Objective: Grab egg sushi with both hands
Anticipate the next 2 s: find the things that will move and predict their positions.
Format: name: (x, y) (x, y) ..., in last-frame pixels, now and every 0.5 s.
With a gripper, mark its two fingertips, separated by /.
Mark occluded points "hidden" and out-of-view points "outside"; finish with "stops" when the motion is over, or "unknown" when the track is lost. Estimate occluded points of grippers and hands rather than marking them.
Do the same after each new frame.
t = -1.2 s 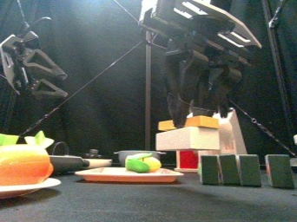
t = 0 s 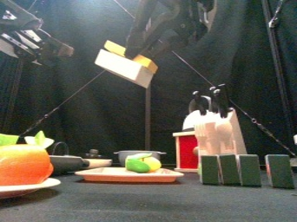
egg sushi with yellow top and white base: (126, 64) (110, 52) (115, 60) (116, 62) (117, 63)
left gripper: (42, 23)/(73, 52) (73, 38)/(97, 68) (95, 50)/(115, 78) (106, 57)/(124, 83) (112, 60)/(124, 80)
right gripper: (129, 58)/(141, 63) (114, 46)/(126, 52) (118, 54)/(130, 59) (118, 56)/(130, 61) (119, 57)/(130, 62)

